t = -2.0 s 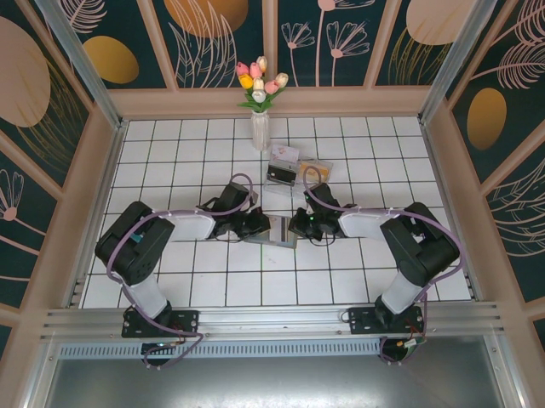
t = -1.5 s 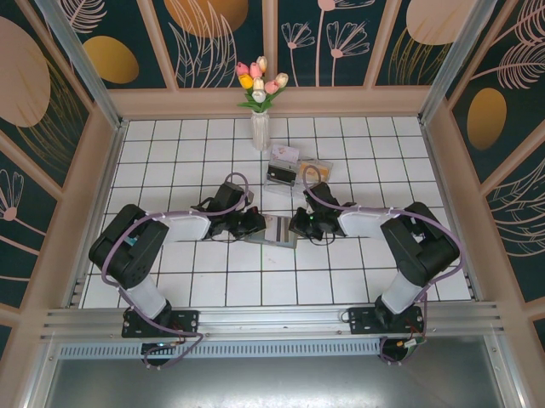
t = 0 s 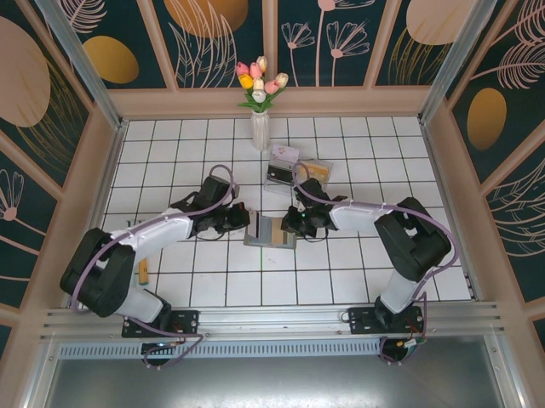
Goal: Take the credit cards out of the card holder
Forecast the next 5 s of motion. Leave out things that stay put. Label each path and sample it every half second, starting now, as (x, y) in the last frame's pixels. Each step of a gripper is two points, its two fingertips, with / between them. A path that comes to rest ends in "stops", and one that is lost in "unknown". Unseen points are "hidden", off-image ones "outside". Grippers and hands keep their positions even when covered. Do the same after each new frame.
pale pink card with black stripe: (251, 224) (258, 192) (269, 164) (274, 154) (271, 156) (283, 151) (286, 143) (286, 147) (285, 151) stops
robot's left gripper: (248, 221)/(249, 221) (250, 196)/(250, 196) (263, 161)/(263, 161) (265, 156)/(265, 155) (261, 157)/(262, 156) (221, 169)/(239, 154) (204, 166)/(227, 153) (201, 172)/(224, 160) (203, 175)/(226, 163) stops
robot's right gripper: (284, 228)/(287, 230) (275, 183)/(285, 188) (277, 167)/(284, 174) (281, 153)/(281, 156) (282, 154)/(282, 154) (290, 150)/(290, 150) (289, 135)/(290, 135) (287, 140)/(287, 140) (288, 147)/(289, 146) stops

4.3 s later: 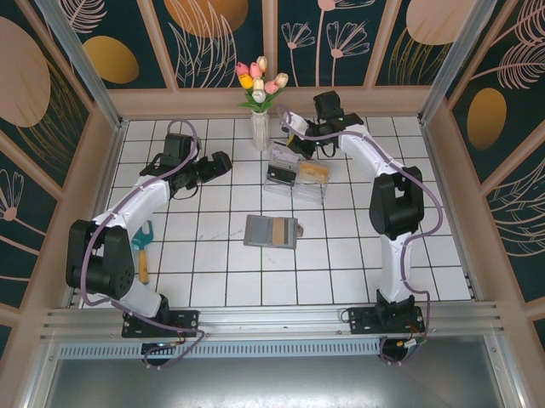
robot's left gripper: (203, 176)/(227, 164) (204, 177)/(228, 165) (205, 177)/(228, 166) (205, 177)/(228, 166) (208, 179)/(230, 167) (209, 179)/(231, 168) (209, 179)/(231, 168) (209, 179)/(231, 167) (209, 179)/(231, 167) (210, 180)/(232, 169) (213, 188)/(234, 175)
robot's right gripper: (288, 146)/(288, 145) (288, 148)/(288, 148) (287, 148)/(289, 143) (289, 133)/(293, 129) (302, 142)/(311, 144) (298, 145)/(304, 148) (296, 145)/(300, 147) (295, 146)/(303, 150) (295, 147)/(301, 150) (295, 147)/(301, 150) (301, 153)/(311, 158)

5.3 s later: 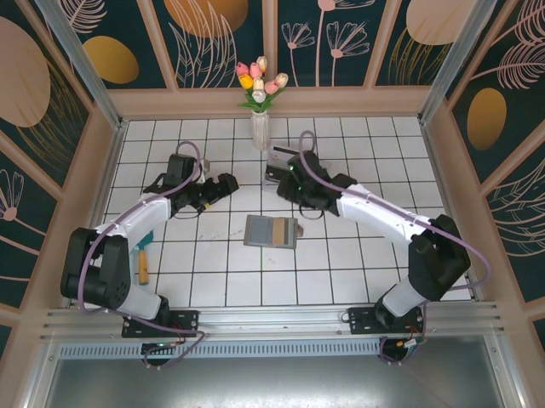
gold credit card: (281, 231) (281, 231) (281, 231) (282, 231) (283, 231) (283, 231) (282, 231) (279, 231) (277, 231) (276, 230) (268, 230)
robot's left gripper: (217, 199)/(237, 187) (237, 213)/(249, 206) (248, 226)/(259, 220) stops
robot's right gripper: (284, 188)/(295, 193) (277, 225)/(285, 228) (282, 224)/(291, 228) (283, 225)/(293, 229) (284, 225)/(294, 229) (284, 225)/(294, 228) (284, 225)/(294, 228) (284, 227)/(294, 229) (277, 227)/(286, 229) (276, 225)/(285, 227) (264, 221)/(272, 224)

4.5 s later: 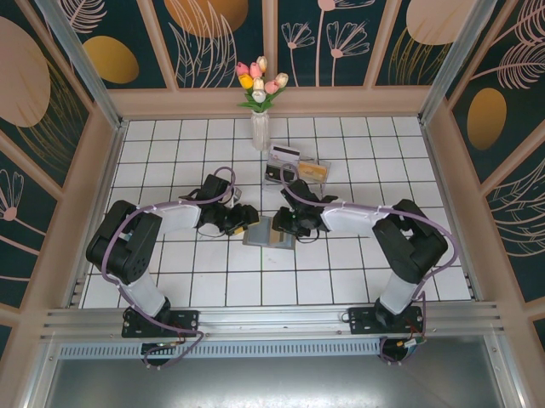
gold credit card: (277, 230) (268, 230) (261, 230) (261, 230) (261, 230) (261, 230) (261, 230) (262, 231) (263, 231) (268, 232) (274, 233)
robot's left gripper: (247, 228)/(258, 222) (247, 228)/(258, 222) (240, 220)/(251, 214) (243, 217)/(247, 215) (251, 224)/(252, 224) stops
robot's right gripper: (276, 226)/(285, 228) (267, 222)/(276, 224) (258, 221)/(266, 224) (269, 224)/(276, 227) (271, 226)/(275, 228) (269, 229)/(272, 231) (267, 229)/(269, 230) (270, 229)/(271, 230) (271, 230)/(272, 231) (276, 232)/(277, 232) (280, 233)/(280, 233)

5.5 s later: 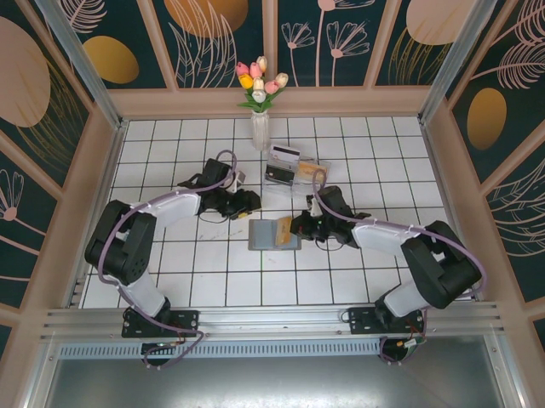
gold credit card: (284, 231) (278, 215) (266, 185) (261, 175) (260, 172) (262, 169) (282, 166) (314, 160) (314, 163) (312, 166) (311, 168)
robot's left gripper: (251, 212)/(260, 207) (246, 203)/(262, 191) (254, 183)/(262, 174) (257, 169)/(258, 168) (257, 165)/(257, 164) (255, 162)/(255, 162) (233, 185)/(244, 171) (213, 190)/(233, 178) stops
robot's right gripper: (290, 229)/(290, 229) (284, 213)/(284, 213) (275, 177)/(275, 177) (270, 175)/(270, 175) (268, 165)/(269, 168) (264, 162)/(264, 163) (288, 160)/(289, 160) (318, 155)/(319, 155) (315, 160)/(315, 160) (314, 166)/(314, 165) (315, 167)/(315, 166)

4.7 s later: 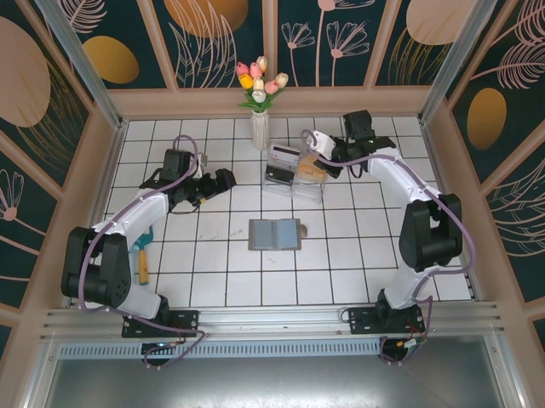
robot's left gripper: (212, 193)/(233, 182) (212, 193)/(233, 182) (213, 193)/(234, 182) (214, 194)/(234, 183) (214, 192)/(234, 181) (213, 197)/(234, 186) (226, 209)/(247, 199) (248, 228)/(263, 221) (254, 237)/(266, 232) (254, 239)/(265, 234) (253, 239)/(263, 235)
robot's right gripper: (314, 161)/(314, 160) (314, 168)/(314, 167) (310, 170)/(311, 169) (310, 169)/(311, 165) (307, 165)/(309, 159) (301, 155)/(309, 150) (291, 194)/(303, 197) (281, 227)/(289, 230) stops

